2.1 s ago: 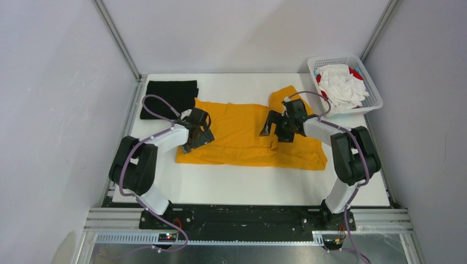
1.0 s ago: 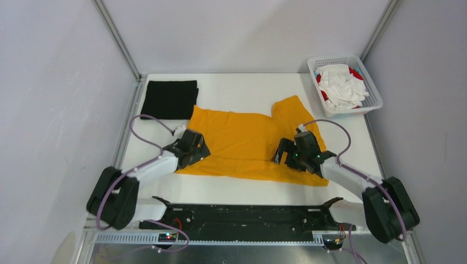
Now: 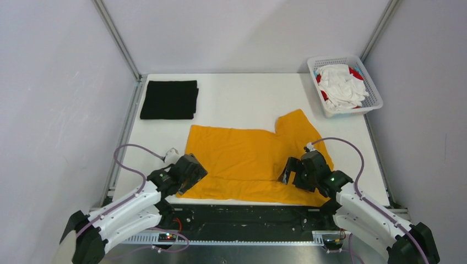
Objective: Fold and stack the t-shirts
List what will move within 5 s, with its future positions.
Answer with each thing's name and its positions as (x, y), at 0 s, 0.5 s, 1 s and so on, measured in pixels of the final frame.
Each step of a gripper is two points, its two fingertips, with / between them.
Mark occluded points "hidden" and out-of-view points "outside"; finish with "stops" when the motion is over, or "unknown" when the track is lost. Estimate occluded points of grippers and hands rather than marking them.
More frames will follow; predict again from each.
robot's left gripper: (189, 185)/(205, 173) (184, 179)/(202, 167) (173, 139)/(190, 126) (182, 135)/(195, 127) (185, 132)/(197, 124) (191, 130)/(196, 127) (193, 129)/(193, 129) stops
robot's right gripper: (279, 179)/(297, 185) (279, 166)/(297, 171) (282, 131)/(298, 138) (283, 129)/(300, 137) (284, 130)/(300, 137) (285, 129)/(302, 136) (286, 129)/(303, 136) (285, 103)/(304, 108) (286, 103)/(303, 108) (283, 111)/(299, 114) (289, 116)/(294, 118)

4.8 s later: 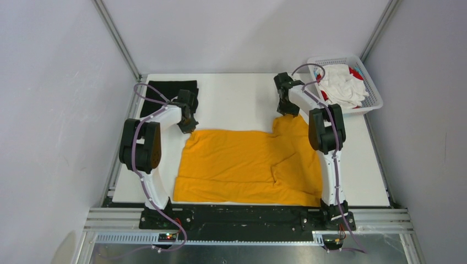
orange t-shirt: (258, 164) (258, 164) (258, 165) (257, 171) (256, 175) (256, 177) (255, 178) (255, 178) (253, 171) (248, 159) (243, 146)
robot's left gripper: (191, 131)/(191, 131) (191, 131)/(191, 131) (190, 132)/(190, 132) (187, 141)/(187, 141) (183, 147)/(183, 147) (182, 158)/(182, 158) (165, 167)/(183, 156) (186, 154)/(205, 146) (191, 168)/(210, 162) (191, 167)/(210, 160) (199, 169)/(218, 161)
robot's right gripper: (286, 114)/(295, 116) (291, 116)/(291, 116) (295, 117)/(295, 117) (301, 132)/(301, 132) (305, 148)/(305, 148) (303, 167)/(303, 167) (284, 191)/(303, 190) (275, 173)/(296, 174) (284, 187)/(304, 194) (279, 158)/(295, 170) (264, 110)/(279, 115)

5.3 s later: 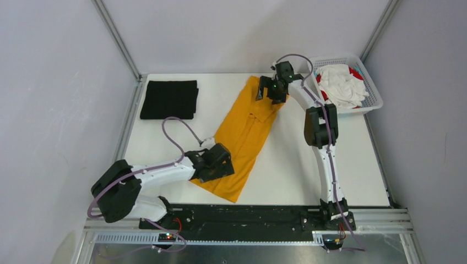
orange t-shirt: (240, 139) (243, 140) (244, 140) (244, 140) (244, 140) (245, 140) (246, 142) (248, 135) (249, 128) (249, 125) (249, 124)
robot's left gripper: (212, 177)/(231, 171) (231, 186)/(251, 183) (218, 174)/(237, 170) (196, 187)/(211, 183) (205, 190)/(210, 188) (213, 191)/(213, 191) (215, 197)/(215, 197) (221, 180)/(221, 180) (224, 142)/(224, 142) (226, 127)/(226, 127) (226, 126)/(226, 126)
robot's right gripper: (257, 100)/(272, 103) (252, 97)/(267, 96) (253, 94)/(271, 89) (253, 174)/(271, 166) (257, 190)/(274, 181) (254, 204)/(265, 195) (260, 207)/(260, 207) (264, 191)/(264, 191) (266, 154)/(266, 154) (268, 138)/(268, 138) (268, 135)/(268, 135)

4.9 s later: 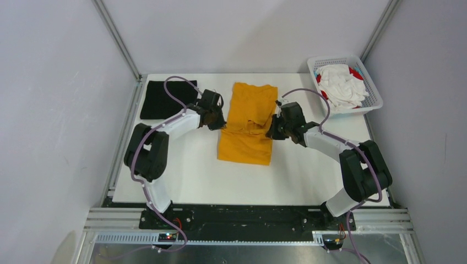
orange t-shirt: (249, 124) (249, 123) (249, 123) (249, 123) (249, 123) (249, 123) (251, 134) (254, 145) (253, 156) (256, 145) (256, 139)
robot's left gripper: (225, 126)/(225, 126) (222, 122)/(234, 119) (205, 126)/(223, 120) (210, 157)/(220, 153) (219, 157)/(222, 156) (220, 155)/(220, 155) (221, 155)/(221, 155) (225, 178)/(225, 178) (223, 200)/(223, 200) (226, 162)/(226, 162) (226, 128)/(226, 128)
robot's right gripper: (267, 135)/(267, 135) (268, 130)/(273, 131) (264, 129)/(281, 133) (263, 159)/(280, 162) (263, 156)/(281, 160) (261, 160)/(272, 162) (264, 165)/(264, 165) (267, 186)/(267, 186) (273, 202)/(273, 202) (276, 174)/(276, 174) (281, 147)/(281, 147)

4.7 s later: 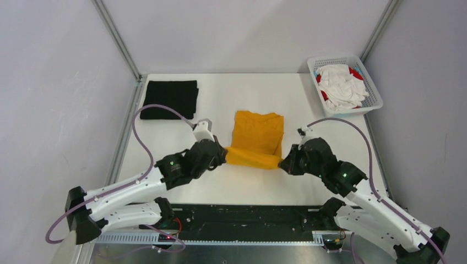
orange t-shirt: (256, 141) (256, 138) (256, 135) (255, 132) (256, 131) (256, 131) (257, 131) (258, 131) (260, 131) (258, 132) (256, 133)
robot's left gripper: (226, 150)/(226, 150) (227, 123)/(227, 123) (231, 111)/(231, 111) (233, 108)/(233, 108) (226, 106)/(240, 103) (237, 106)/(253, 102) (239, 112)/(254, 107) (231, 111)/(247, 106) (244, 133)/(260, 130) (236, 142)/(251, 137) (224, 134)/(241, 130)
robot's right gripper: (280, 164)/(280, 164) (282, 142)/(282, 142) (282, 131)/(282, 131) (281, 122)/(281, 122) (276, 107)/(288, 115) (265, 106)/(277, 115) (267, 107)/(277, 117) (272, 105)/(284, 115) (261, 134)/(272, 143) (269, 138)/(278, 148) (283, 132)/(296, 141)

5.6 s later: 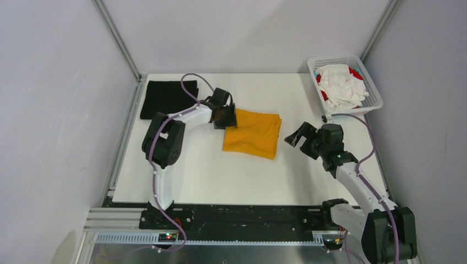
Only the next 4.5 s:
orange t-shirt: (252, 133) (256, 135) (246, 134) (219, 114) (192, 93) (187, 87) (182, 86) (177, 90) (173, 95) (171, 96)
robot's left gripper: (226, 128)/(237, 126) (236, 132)/(239, 132) (230, 129)/(230, 129) (199, 97)/(199, 97) (184, 78)/(184, 78) (180, 71)/(180, 71) (177, 65)/(177, 65) (165, 72)/(165, 72) (152, 81)/(166, 85) (148, 72)/(169, 69)

